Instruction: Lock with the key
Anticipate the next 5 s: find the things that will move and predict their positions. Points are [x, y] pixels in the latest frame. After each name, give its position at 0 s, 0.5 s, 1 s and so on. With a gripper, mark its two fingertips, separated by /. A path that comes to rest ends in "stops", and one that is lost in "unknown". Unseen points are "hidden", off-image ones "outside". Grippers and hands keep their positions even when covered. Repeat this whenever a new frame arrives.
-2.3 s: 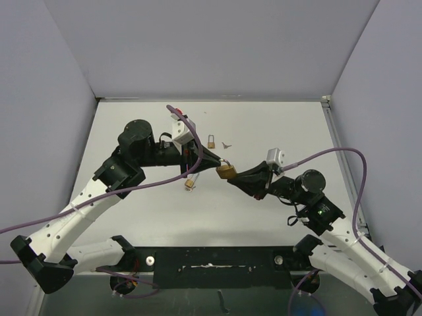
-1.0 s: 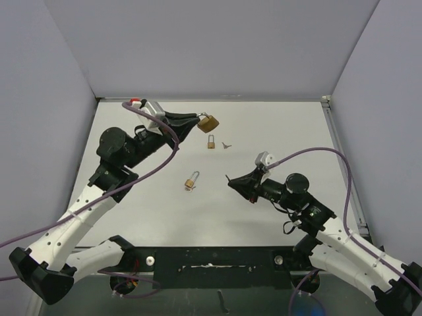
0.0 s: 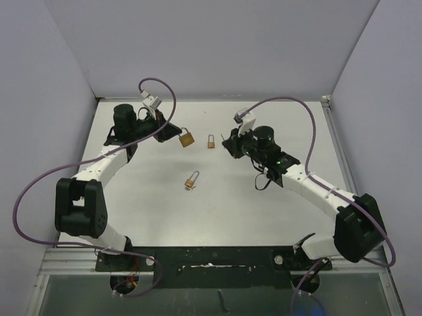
large brass padlock: [186, 138] [187, 140] [204, 142] [231, 147] [241, 147] [245, 152] stops
single silver key: [224, 139] [210, 135] [223, 135] [248, 135] [258, 137] [257, 145] [257, 153] hidden hidden [256, 158] [256, 158]
robot's left gripper: [182, 130]/[182, 130] [183, 130]/[183, 130] [195, 133]/[195, 133] [229, 136]/[229, 136] [243, 139]/[243, 139] [244, 145]/[244, 145] [244, 148]/[246, 149] [243, 145]/[250, 152] [231, 144]/[239, 150] [216, 136]/[226, 144] [177, 154]/[193, 159]
robot's right gripper: [223, 143]/[223, 143] [206, 139]/[206, 139] [217, 138]/[217, 138] [252, 135]/[252, 135] [257, 140]/[257, 140] [257, 151]/[257, 151] [257, 156]/[257, 156] [255, 158]/[258, 158] [251, 153]/[259, 153] [231, 144]/[242, 140] [208, 175]/[222, 166]

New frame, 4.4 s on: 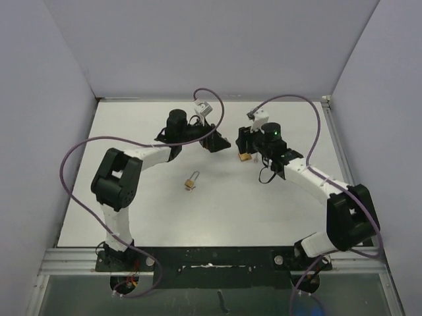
small keys on ring: [191, 189] [191, 189] [191, 189] [192, 188] [194, 187] [201, 186] [205, 184] [205, 184] hidden hidden hidden
robot's left gripper: [222, 135]/[231, 144] [179, 150]/[195, 155] [178, 179]/[192, 184] [187, 184]/[190, 185] [191, 181]/[192, 182] [199, 183]/[200, 183] [182, 160]/[182, 160] [179, 165]/[179, 165] [177, 161]/[177, 161] stops
robot's right gripper: [237, 142]/[247, 138] [208, 172]/[222, 163] [210, 177]/[225, 170] [220, 172]/[235, 167] [224, 170]/[240, 166] [224, 174]/[239, 170] [209, 176]/[221, 167] [198, 182]/[207, 171] [197, 185]/[205, 175] stops

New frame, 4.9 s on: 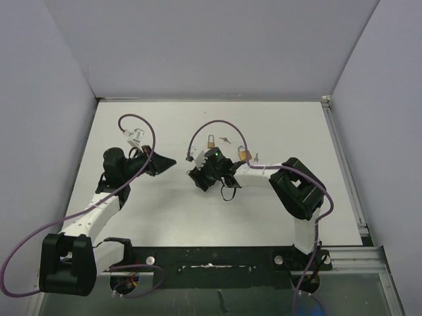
long-shackle brass padlock: [196, 176] [196, 176] hidden [232, 153] [234, 163] [228, 172] [226, 175] [224, 171] [221, 174] [219, 179] [219, 180]
robot's left gripper: [176, 161]/[176, 161] [175, 161]/[175, 161] [175, 153]/[175, 153] [200, 152]/[200, 152] [209, 157]/[210, 159] [219, 167]/[218, 172] [223, 172]/[222, 174] [221, 169]/[221, 169] [217, 172]/[217, 172] [217, 180]/[217, 180] [218, 181]/[218, 181]
robot's right gripper: [196, 184]/[203, 175] [197, 180]/[200, 177] [206, 176]/[210, 172] [226, 161]/[230, 157] [235, 171]/[239, 166] [228, 183]/[231, 177] [228, 183]/[231, 177] [223, 189]/[234, 166] [227, 187]/[240, 163] [218, 195]/[225, 171] [216, 189]/[220, 176]

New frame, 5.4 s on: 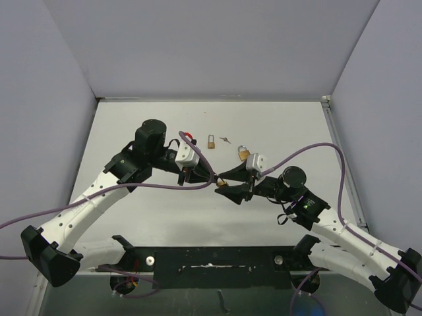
long-shackle brass padlock: [220, 180] [219, 180] [219, 179] [218, 178] [218, 179] [218, 179] [218, 179] [219, 177] [218, 173] [218, 170] [216, 168]
small keys on ring: hidden hidden hidden hidden hidden hidden [224, 192] hidden hidden [224, 181] hidden
robot's left gripper: [218, 180]/[218, 180] [218, 179]/[218, 179] [217, 179]/[217, 179] [217, 179]/[217, 179] [217, 179]/[217, 179] [217, 178]/[217, 178] [218, 178]/[218, 178] [218, 177]/[218, 177] [219, 174]/[219, 174] [220, 170]/[220, 170] [216, 167]/[216, 167]
robot's right gripper: [215, 188]/[217, 178] [217, 187]/[218, 179] [217, 185]/[218, 182] [215, 186]/[216, 180] [215, 186]/[215, 183] [215, 188]/[215, 185] [215, 186]/[216, 184] [215, 184]/[216, 181] [214, 180]/[215, 177] [214, 175]/[215, 172] [213, 179]/[216, 165]

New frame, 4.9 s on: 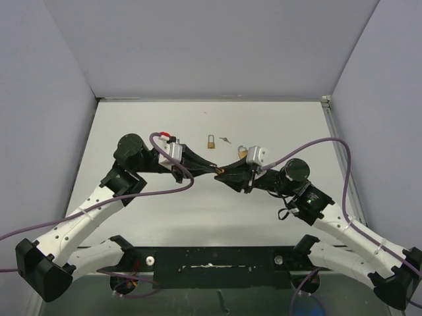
long-shackle brass padlock: [217, 169] [213, 162] [211, 160] [210, 161] [206, 151] [201, 138] [194, 136] [187, 144] [181, 151] stops
small keys on ring: hidden [219, 165] [216, 168] [217, 170] [215, 171] [211, 173] [205, 168] [198, 159] [190, 150] stops
robot's left gripper: [217, 168]/[217, 168] [210, 159]/[210, 159] [209, 156]/[209, 156] [208, 158]/[208, 158] [208, 157]/[208, 157] [198, 136]/[198, 136] [178, 127]/[178, 127] [182, 147]/[182, 147] [179, 150]/[180, 150] [177, 147]/[179, 147] [174, 142]/[179, 142]
robot's right gripper: [214, 176]/[215, 172] [210, 180]/[219, 155] [213, 174]/[219, 161] [213, 172]/[217, 161] [214, 166]/[214, 166] [210, 172]/[210, 172] [216, 162]/[217, 162] [203, 141]/[204, 141] [189, 147]/[189, 147] [187, 150]/[187, 150] [189, 151]/[190, 150]

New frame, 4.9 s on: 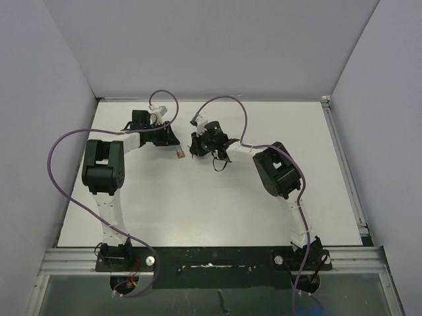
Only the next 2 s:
robot's left gripper: [175, 143]/[179, 143] [170, 144]/[176, 144] [154, 135]/[171, 137] [139, 142]/[160, 143] [135, 142]/[159, 143]
robot's right gripper: [189, 150]/[190, 150] [187, 151]/[192, 148] [204, 135]/[217, 128] [275, 139]/[293, 142] [284, 144]/[305, 149]

